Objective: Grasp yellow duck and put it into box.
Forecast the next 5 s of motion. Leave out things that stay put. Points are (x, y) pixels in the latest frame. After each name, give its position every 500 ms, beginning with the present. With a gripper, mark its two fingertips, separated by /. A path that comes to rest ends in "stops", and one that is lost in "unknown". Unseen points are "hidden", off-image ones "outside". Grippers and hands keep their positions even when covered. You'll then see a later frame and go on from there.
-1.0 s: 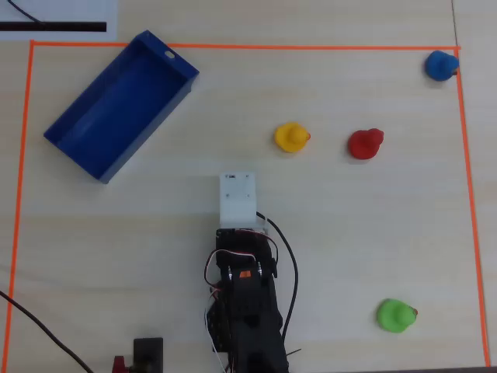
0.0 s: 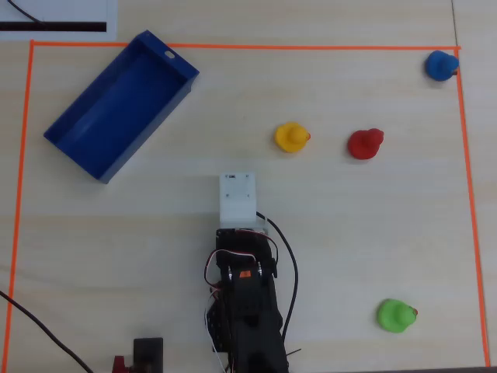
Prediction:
yellow rubber duck: (292, 137) (292, 137) (292, 137) (292, 137) (292, 137) (292, 137) (292, 137) (297, 139) (301, 135) (182, 146) (109, 110)
gripper: (238, 230)/(238, 230) (238, 230)/(238, 230) (238, 230)/(238, 230) (241, 230)/(241, 230) (261, 147)/(261, 147) (293, 121)/(281, 114) (313, 127)/(291, 109) (315, 139)/(302, 130) (309, 130)/(305, 127) (186, 136)/(181, 135) (103, 88)/(97, 88)

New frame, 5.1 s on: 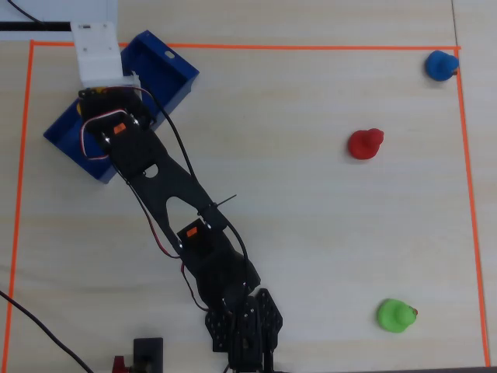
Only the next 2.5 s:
yellow rubber duck: (95, 103) (122, 108) (144, 111) stops
gripper: (102, 93)/(97, 93) (119, 92)/(83, 93) (216, 67)/(215, 67) (240, 212)/(240, 212) (237, 230)/(237, 230) (236, 231)/(236, 231)

